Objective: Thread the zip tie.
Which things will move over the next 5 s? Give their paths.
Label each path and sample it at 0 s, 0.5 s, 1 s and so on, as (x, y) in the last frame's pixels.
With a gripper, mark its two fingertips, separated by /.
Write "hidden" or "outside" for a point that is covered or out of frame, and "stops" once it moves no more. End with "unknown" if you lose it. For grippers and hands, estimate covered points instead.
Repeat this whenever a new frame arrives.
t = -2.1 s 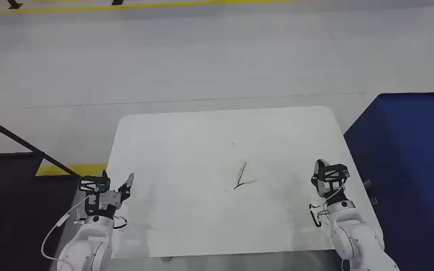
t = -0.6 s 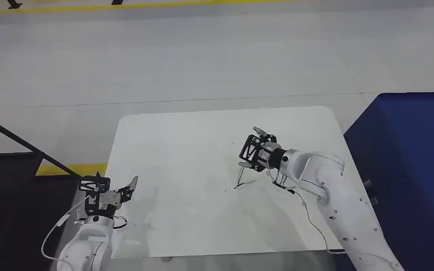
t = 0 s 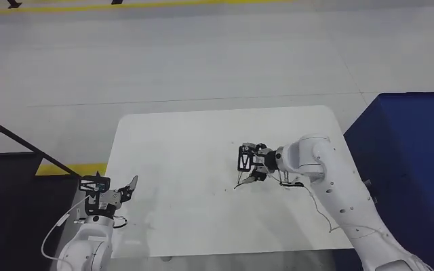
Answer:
robot's right gripper: (244, 185)/(246, 145) (242, 190)/(238, 170) (247, 193)/(242, 175) (242, 192)/(239, 177) (240, 186)/(239, 182) (239, 182)/(239, 182) (239, 183)/(239, 182) (239, 187)/(238, 181) (236, 183)/(236, 182) stops

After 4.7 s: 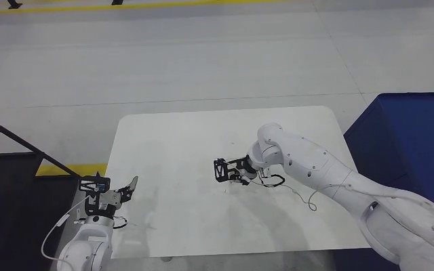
black zip tie: (239, 181) (239, 181) (238, 181) (237, 180) (237, 180) (237, 171) (238, 172) (240, 178) (243, 189) (238, 205) (235, 215)
robot's left gripper: (96, 174)/(140, 178) (96, 174)/(140, 178) (96, 174)/(140, 178) (96, 174)/(140, 178) (96, 174)/(140, 178) (96, 174)/(140, 178) (97, 171)/(141, 177) (127, 166)/(172, 181) (190, 178)/(213, 205) (208, 187)/(224, 220) (219, 184)/(233, 219)
robot's right gripper: (235, 183)/(235, 182) (236, 183)/(236, 182) (233, 184)/(232, 179) (235, 181)/(234, 178) (235, 182)/(235, 180) (235, 171)/(235, 171) (234, 172)/(234, 172) (238, 179)/(238, 179) (241, 193)/(241, 193) (236, 203)/(236, 203) (233, 214)/(233, 214)

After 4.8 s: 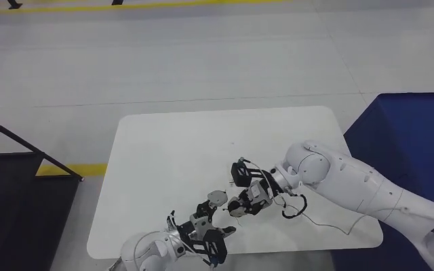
black zip tie: (234, 215) (237, 215) (240, 215) (242, 215) (242, 214) (242, 213) (242, 216) (242, 217) (242, 217) (240, 213) (235, 203)
robot's left gripper: (224, 190)/(235, 231) (216, 184)/(226, 209) (230, 198)/(234, 215) (232, 199)/(236, 215) (224, 190)/(229, 208) (217, 185)/(228, 222) (228, 196)/(232, 213) (232, 205)/(234, 212) (234, 210)/(234, 211) (230, 205)/(230, 205) (224, 197)/(224, 197)
robot's right gripper: (231, 216)/(230, 216) (237, 211)/(237, 211) (239, 212)/(239, 212) (239, 215)/(239, 215) (239, 213)/(239, 212) (238, 214)/(238, 213) (238, 217)/(238, 217) (238, 218)/(238, 218) (238, 220)/(238, 219) (242, 233)/(237, 205) (246, 224)/(230, 196)

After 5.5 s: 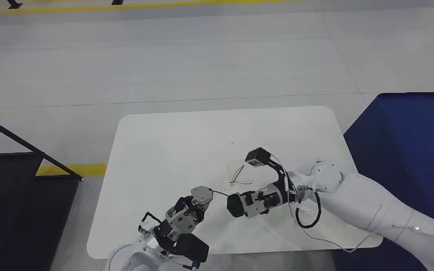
black zip tie: (224, 194) (220, 191) (224, 190) (234, 188) (234, 185) (233, 184) (235, 183) (239, 180) hidden hidden hidden
robot's left gripper: (212, 189)/(212, 190) (202, 185)/(202, 185) (205, 187)/(206, 187) (217, 184)/(217, 184) (215, 179)/(215, 180) (217, 182)/(217, 183) (200, 174)/(215, 183) (174, 163)/(208, 186) (193, 169)/(216, 205) stops
robot's right gripper: (249, 215)/(228, 208) (301, 150)/(252, 194) (250, 149)/(227, 190) (226, 175)/(219, 194) (225, 175)/(220, 189) (221, 180)/(220, 183) (223, 179)/(223, 179) (222, 173)/(222, 173) (210, 201)/(210, 201) (200, 242)/(200, 242) outside

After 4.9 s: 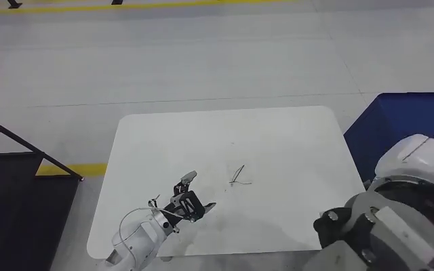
robot's right gripper: outside outside (358, 268)/(357, 266) outside outside outside (322, 178)/(320, 179) (299, 249)/(298, 250) outside outside (325, 244)/(322, 244)

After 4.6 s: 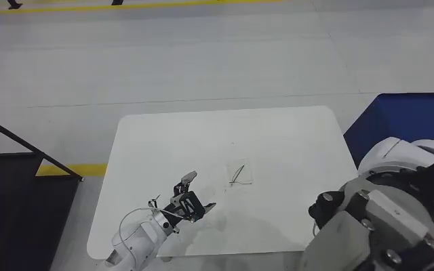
black zip tie: hidden hidden hidden (284, 188) (325, 154) (325, 154) (350, 121) stops
robot's left gripper: (193, 169)/(216, 205) (193, 169)/(216, 205) (193, 169)/(216, 205) (193, 169)/(216, 205) (193, 169)/(216, 205) (193, 169)/(216, 205) (217, 164)/(241, 204) (230, 163)/(253, 205) (257, 144)/(282, 183) (235, 145)/(265, 171) (235, 155)/(265, 179)
robot's right gripper: outside (312, 259)/(309, 258) (297, 241)/(295, 241) (259, 175)/(259, 175) (313, 152)/(313, 152) (313, 153)/(313, 153) (338, 118)/(338, 118) stops

